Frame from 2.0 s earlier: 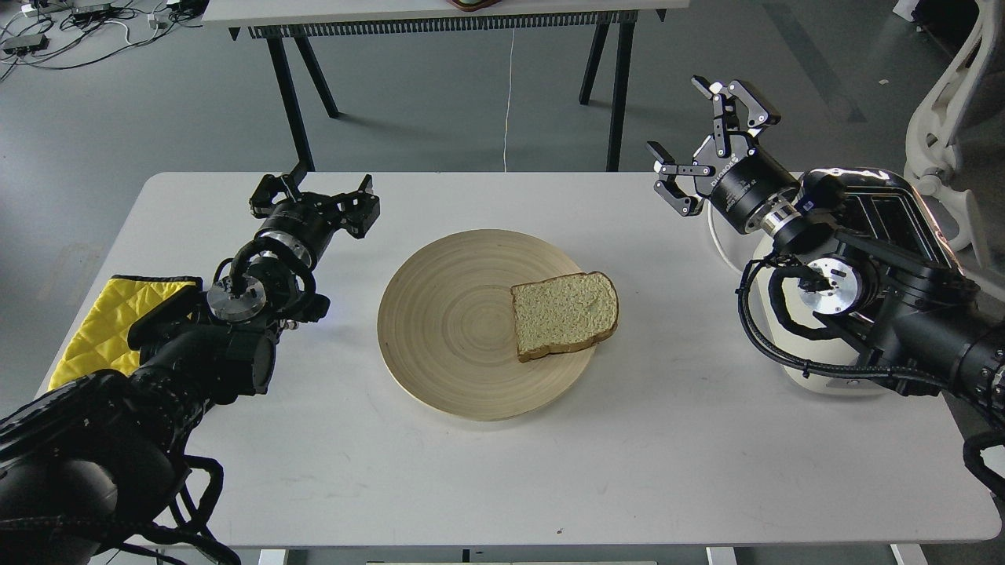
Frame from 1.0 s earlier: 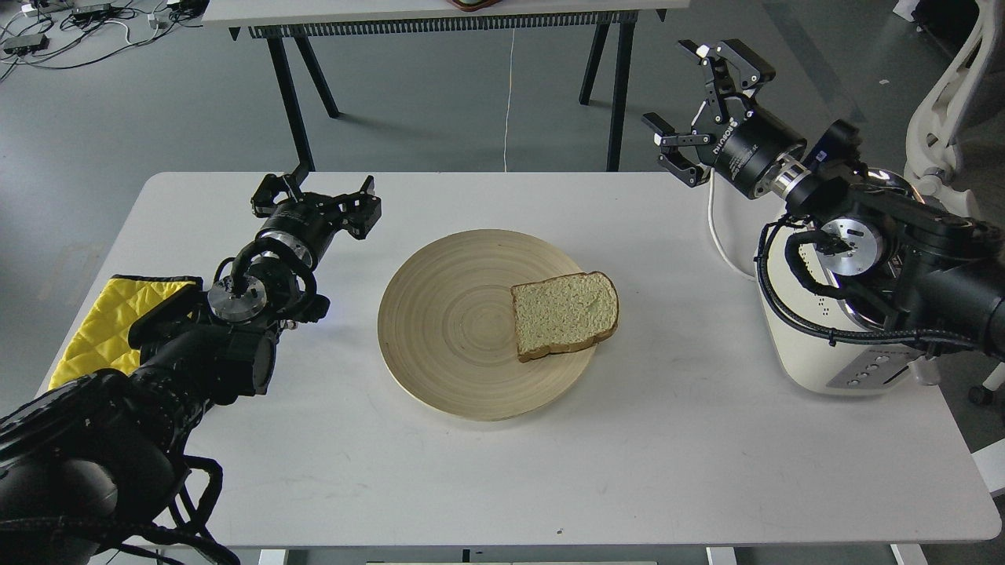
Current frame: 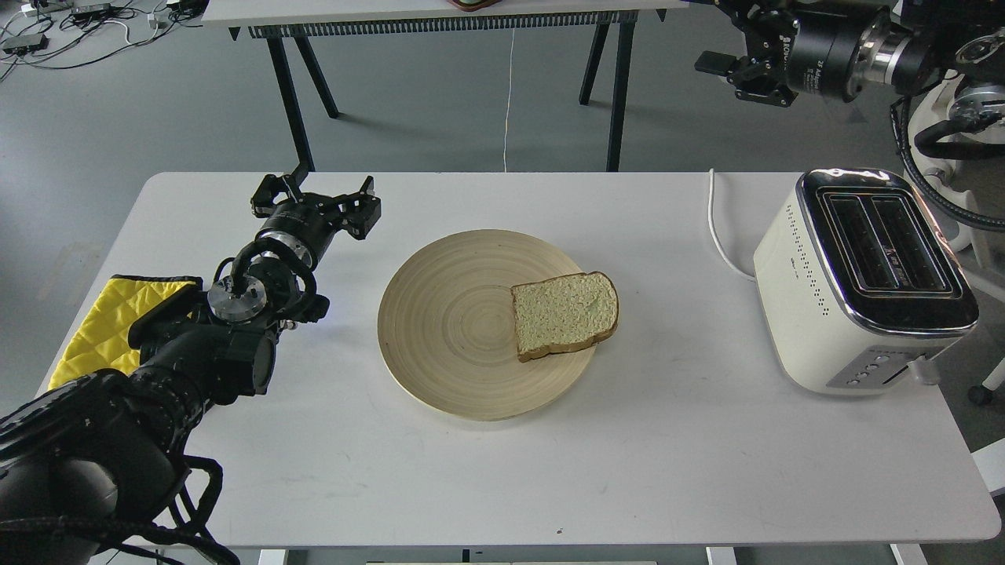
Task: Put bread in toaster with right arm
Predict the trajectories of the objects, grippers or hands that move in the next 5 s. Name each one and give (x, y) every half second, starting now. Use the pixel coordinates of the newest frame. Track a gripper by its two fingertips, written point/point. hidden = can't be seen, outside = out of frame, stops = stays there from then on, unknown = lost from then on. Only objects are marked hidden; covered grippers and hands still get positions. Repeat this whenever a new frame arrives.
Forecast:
slice of bread: (564, 315) (564, 315) (564, 315) (564, 315) (564, 315) (564, 315) (559, 315) (555, 317) (554, 317) (553, 313) (550, 300)
robot's right gripper: (668, 13)/(691, 72) (599, 226)/(643, 262) (633, 260)/(683, 281) (636, 263)/(684, 284) (606, 282)/(652, 302) (608, 296)/(633, 307) (606, 301)/(620, 307) (598, 304)/(622, 315) (590, 305)/(628, 324) (595, 318)/(609, 324) (597, 319)/(605, 323)

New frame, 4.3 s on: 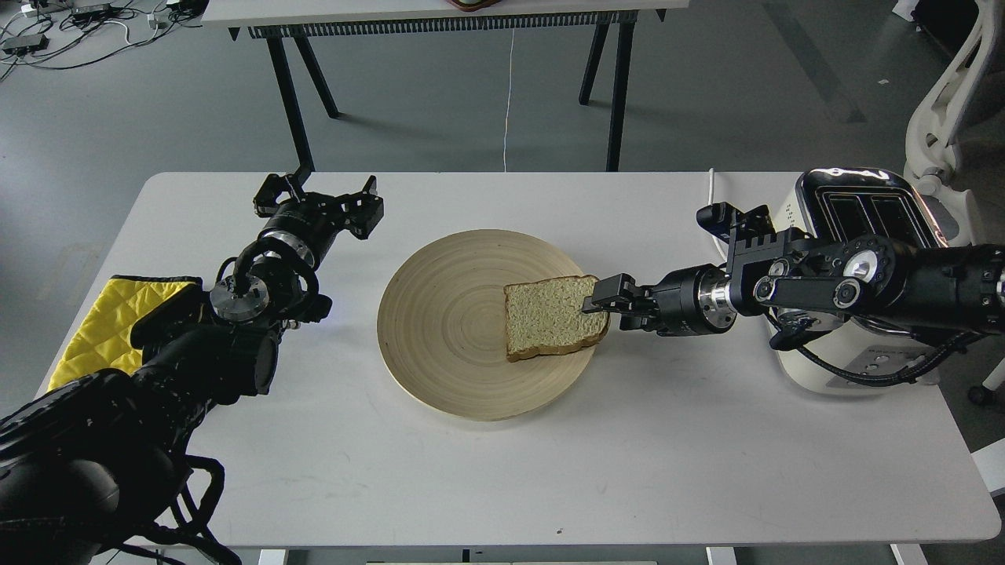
slice of bread: (554, 317) (551, 304) (547, 292) (549, 234) (643, 114) (764, 128) (850, 155) (896, 188) (914, 196) (927, 192) (924, 200)
robot's right gripper: (594, 314)/(612, 322) (596, 318)/(606, 323) (595, 311)/(601, 313) (584, 234)/(586, 236) (689, 93)/(690, 94) (854, 133)/(854, 133) (931, 159)/(931, 159) (962, 180)/(963, 180) (982, 194)/(983, 194) (999, 179)/(1000, 179) (989, 200)/(990, 200)

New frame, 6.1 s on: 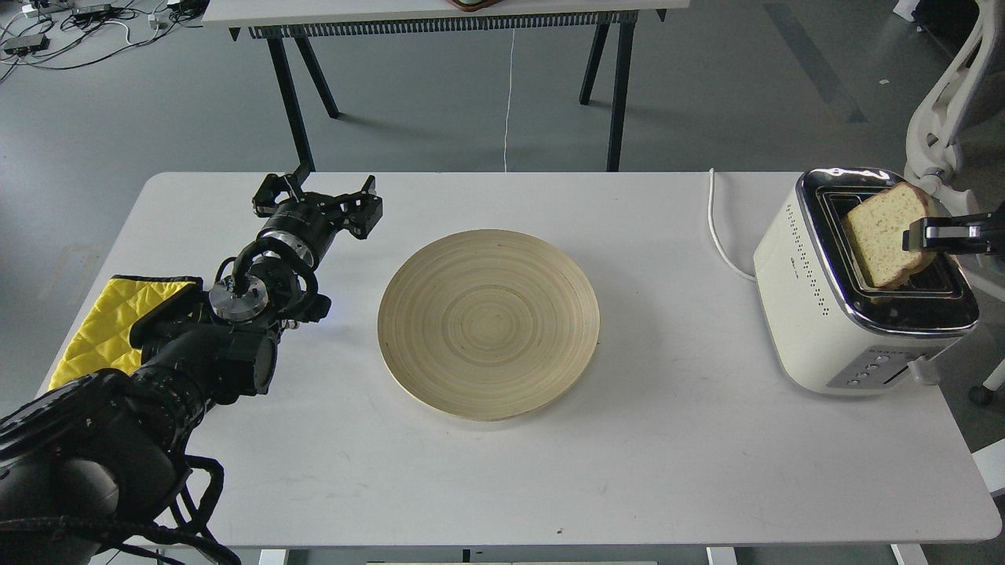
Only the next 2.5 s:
slice of bread: (890, 237) (857, 240) stops
robot's right gripper: (892, 242)/(975, 244) (846, 104)/(919, 117) (711, 67)/(754, 110) (632, 29)/(632, 100) (599, 116)/(570, 185) (625, 138)/(592, 205)

